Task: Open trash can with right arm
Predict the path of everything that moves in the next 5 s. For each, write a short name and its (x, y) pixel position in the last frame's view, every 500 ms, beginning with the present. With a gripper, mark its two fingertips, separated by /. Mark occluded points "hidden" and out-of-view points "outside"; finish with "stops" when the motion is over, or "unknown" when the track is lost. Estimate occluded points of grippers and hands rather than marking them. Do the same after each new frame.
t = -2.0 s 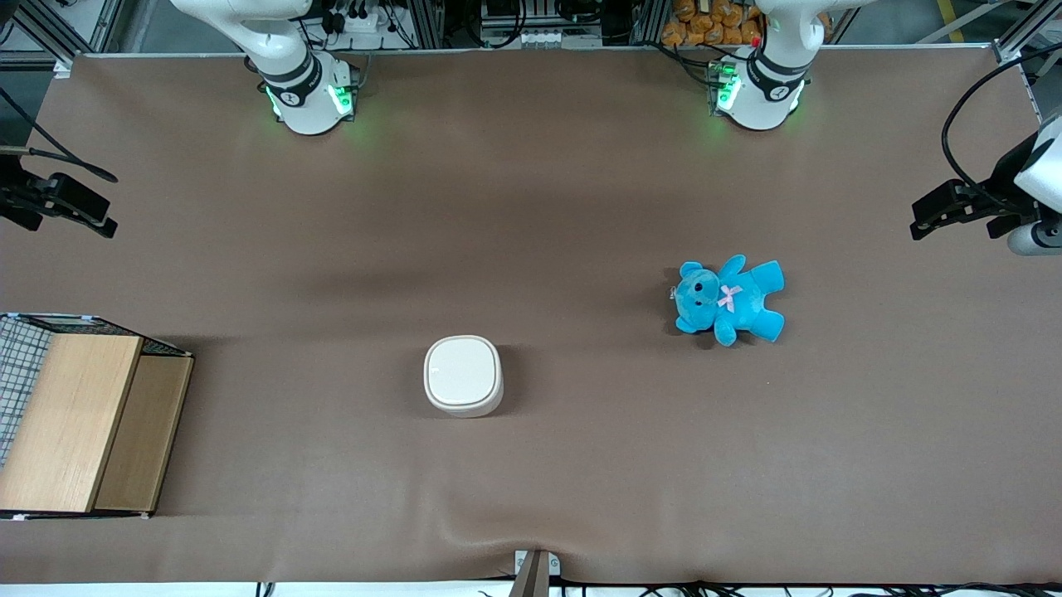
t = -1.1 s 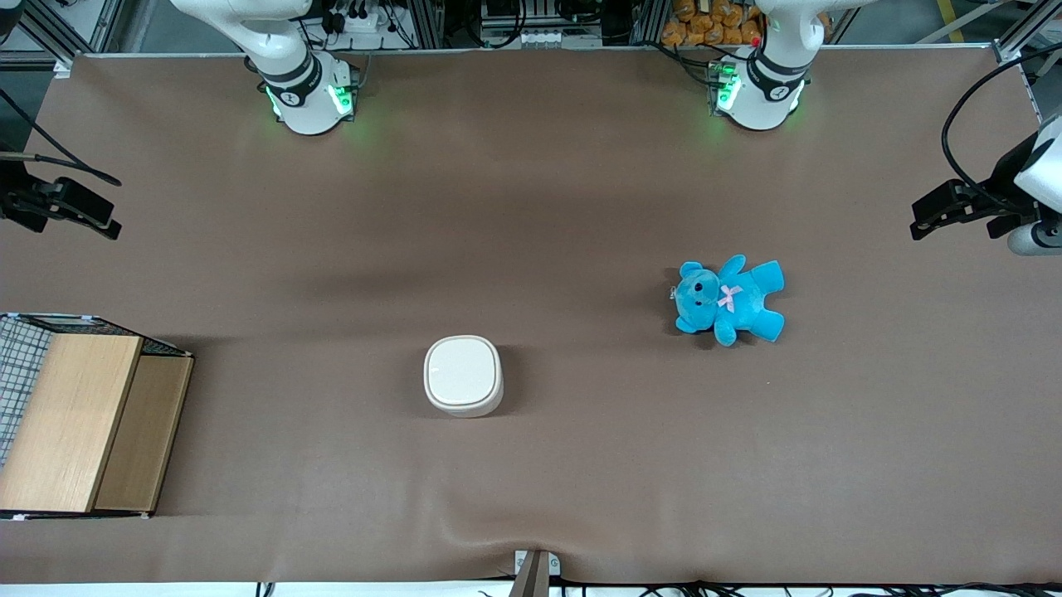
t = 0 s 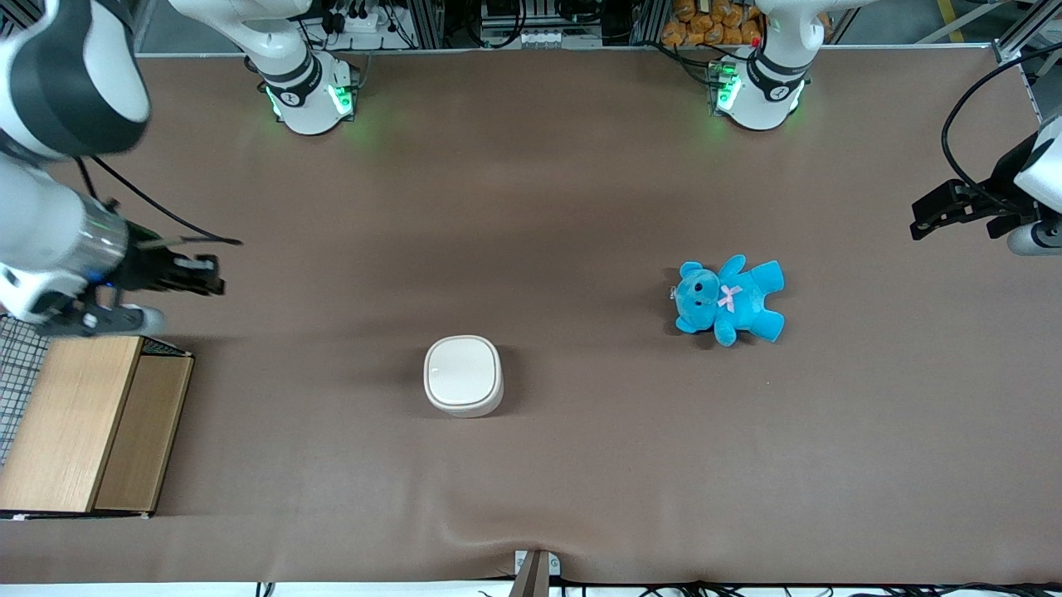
gripper: (207, 286)/(222, 285) (300, 322)/(300, 322) (374, 354)/(375, 354) (410, 363)/(410, 363) (422, 376)/(423, 376) (438, 369)/(438, 369) stops

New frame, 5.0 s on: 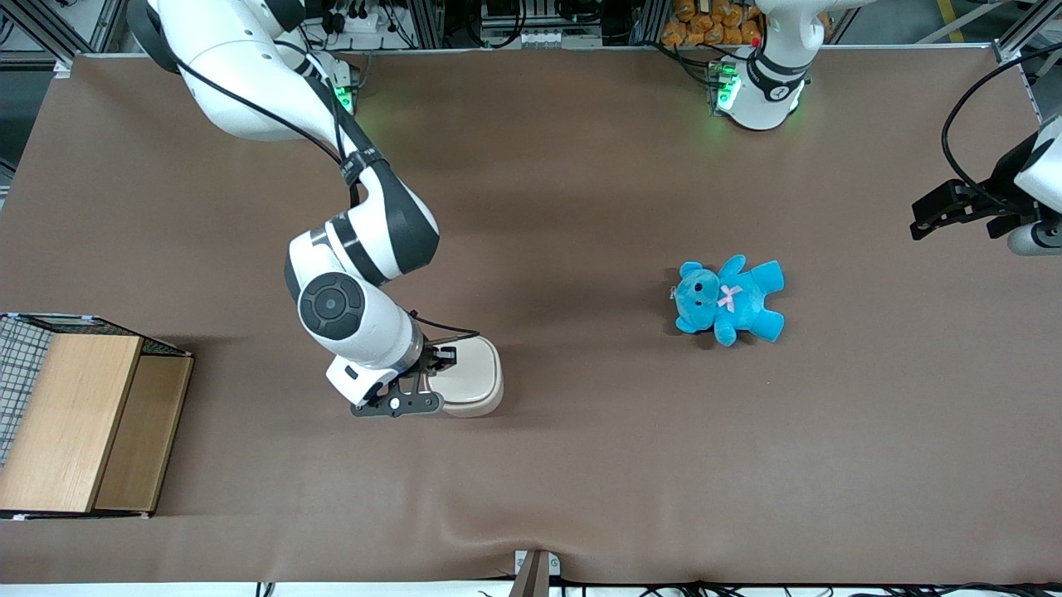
gripper: (431, 366)/(432, 366) (462, 354)/(463, 354) (493, 338)/(494, 338) (459, 318)/(483, 319) (391, 274)/(434, 274) (303, 276)/(358, 281) (199, 241)/(265, 244) (110, 192)/(181, 195) (66, 187)/(139, 191) (49, 202)/(124, 206) (43, 206)/(118, 209)

